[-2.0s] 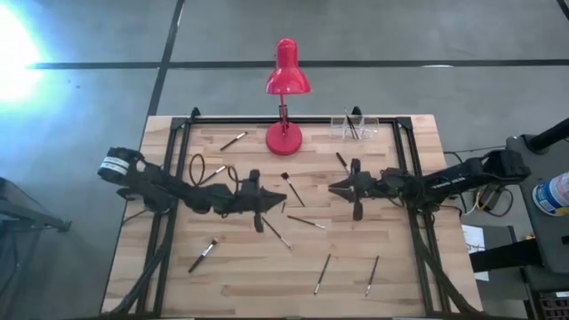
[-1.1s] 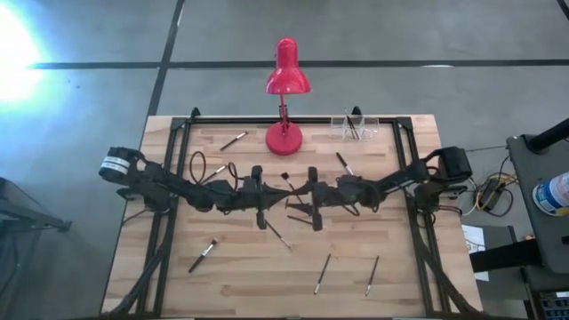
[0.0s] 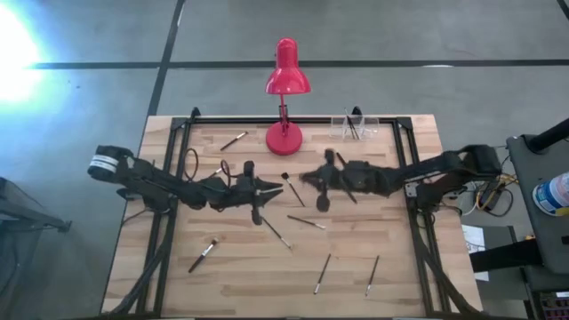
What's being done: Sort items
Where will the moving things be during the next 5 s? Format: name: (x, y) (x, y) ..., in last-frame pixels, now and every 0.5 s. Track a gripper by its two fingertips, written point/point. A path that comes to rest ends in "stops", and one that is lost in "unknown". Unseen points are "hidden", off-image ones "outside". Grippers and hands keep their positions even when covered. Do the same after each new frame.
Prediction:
thin black makeup brush: (300, 180) (345, 124) hidden hidden hidden (351, 124) stops
robot's left gripper: (281, 183)/(282, 187) (271, 174)/(271, 176) (271, 174)/(271, 175) (271, 174)/(271, 175) (271, 174)/(271, 176) (271, 177)/(272, 178) (272, 181)/(272, 183) (272, 182)/(272, 184) (272, 183)/(272, 184) (273, 189)/(274, 191) (287, 212)/(287, 214)
robot's right gripper: (300, 176)/(301, 175) (343, 118)/(343, 118) (350, 107)/(351, 106) (348, 115)/(349, 114) (350, 115)/(355, 112) (346, 143)/(346, 143) (337, 190)/(337, 190) (328, 218)/(328, 218) (321, 231)/(321, 225) (322, 226)/(322, 226) (314, 217)/(314, 217)

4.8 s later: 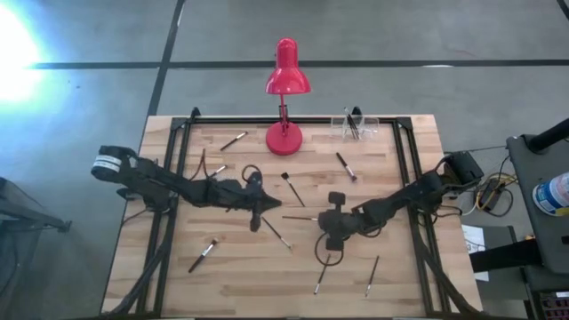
slim brush with silver ferrule: (302, 218) (294, 218) (292, 218) (291, 214) (293, 203) (294, 197) (294, 197) (294, 197) (294, 196) (296, 181) (318, 141)
robot's left gripper: (282, 203)/(282, 204) (293, 216)/(294, 222) (291, 214)/(292, 220) (289, 213)/(289, 213) (289, 196)/(289, 196) (297, 196)/(297, 196) (297, 196)/(297, 196) (297, 196)/(297, 197) (297, 196)/(297, 197) (292, 188)/(293, 192) (272, 172)/(273, 176)
robot's right gripper: (319, 220)/(319, 220) (309, 218)/(309, 218) (307, 218)/(307, 218) (311, 212)/(311, 212) (317, 200)/(317, 200) (310, 198)/(311, 193) (294, 198)/(294, 190) (291, 192)/(292, 187) (287, 192)/(288, 186) (291, 183)/(291, 183) (319, 129)/(319, 129)

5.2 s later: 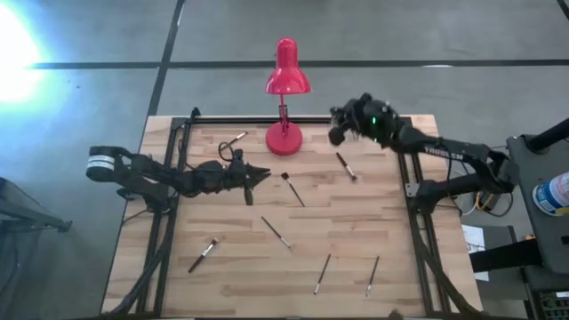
slim brush with silver ferrule: (333, 118) hidden hidden (353, 124) stops
thick black and silver brush: (347, 166) (347, 166) (347, 166) (347, 166) (347, 166) (347, 166) (347, 166) (345, 167) (331, 171) (316, 182) (300, 194)
robot's left gripper: (270, 170)/(270, 173) (270, 171)/(270, 173) (270, 172)/(270, 173) (270, 174)/(271, 175) (271, 176)/(271, 177) (272, 179)/(273, 180) (275, 178)/(276, 180) (275, 178)/(276, 180) (279, 189)/(279, 190) (285, 191)/(285, 196) (279, 192)/(280, 198)
robot's right gripper: (332, 109)/(332, 109) (348, 103)/(348, 103) (349, 111)/(349, 111) (351, 111)/(356, 108) (351, 131)/(352, 131) (352, 173)/(353, 171) (353, 178)/(358, 173) (353, 180)/(356, 177) (343, 180)/(343, 180) (324, 198)/(324, 197) (310, 203)/(310, 203)

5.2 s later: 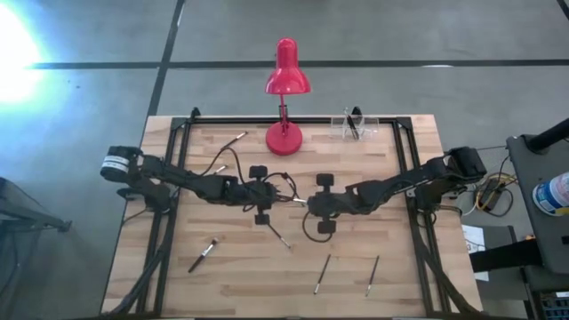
thick black and silver brush: (294, 199) (297, 194) (297, 188) (295, 173) (308, 159) (307, 159) (308, 159) (310, 161) (323, 141) (336, 112) hidden
robot's left gripper: (279, 192)/(279, 198) (279, 200)/(279, 201) (281, 192)/(281, 194) (287, 179)/(287, 180) (303, 165)/(303, 166) (302, 165)/(302, 167) (302, 166)/(302, 167) (302, 167)/(302, 168) (299, 158)/(299, 164) (290, 154)/(290, 160) (290, 156)/(290, 161)
robot's right gripper: (309, 203)/(309, 203) (308, 204)/(308, 203) (320, 192)/(321, 186) (323, 179)/(323, 177) (320, 171)/(323, 161) (313, 169)/(316, 157) (310, 164)/(314, 152) (306, 159)/(308, 150) (317, 143)/(318, 141) (337, 98)/(338, 97) (332, 104)/(333, 103)

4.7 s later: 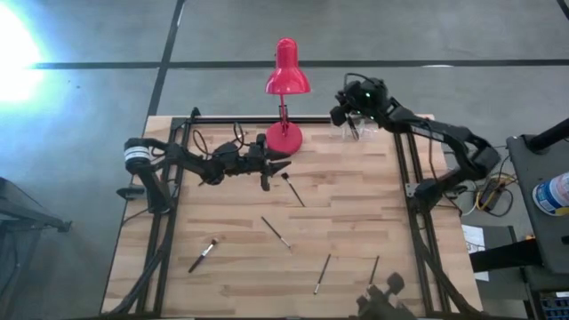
thick black and silver brush: (340, 102) hidden (339, 120) stops
robot's left gripper: (290, 156)/(290, 161) (290, 156)/(290, 162) (290, 156)/(290, 161) (290, 156)/(290, 161) (290, 156)/(290, 161) (289, 156)/(290, 162) (272, 154)/(273, 157) (234, 166)/(234, 166) (222, 163)/(224, 165) (225, 163)/(228, 166) (226, 165)/(226, 166)
robot's right gripper: (336, 97)/(337, 96) (332, 107)/(333, 106) (334, 113)/(335, 112) (334, 113)/(335, 112) (334, 115)/(337, 112) (334, 111)/(337, 107) (343, 122)/(343, 122) (349, 131)/(349, 131) stops

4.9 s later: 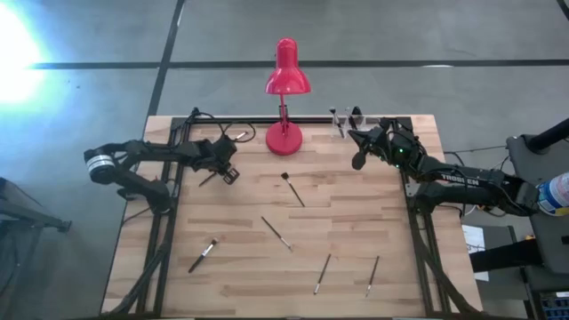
small black and silver brush: (212, 175) hidden (269, 161) (299, 163) (300, 164) (300, 164) (321, 140) (338, 110) (338, 117) (339, 120) (339, 122)
robot's left gripper: (226, 165)/(227, 166) (249, 147)/(249, 147) (271, 153)/(271, 153) (299, 158)/(299, 158) (298, 161)/(298, 161) (298, 161)/(298, 161) (290, 154)/(289, 157) (284, 154)/(284, 157) stops
robot's right gripper: (349, 132)/(349, 132) (349, 133)/(349, 133) (342, 143)/(342, 143) (319, 165)/(319, 162) (296, 172)/(297, 162) (295, 167)/(295, 166) (319, 137)/(319, 136) (335, 107)/(335, 107) (332, 112)/(333, 111) (333, 115)/(334, 115) (333, 117)/(335, 115)

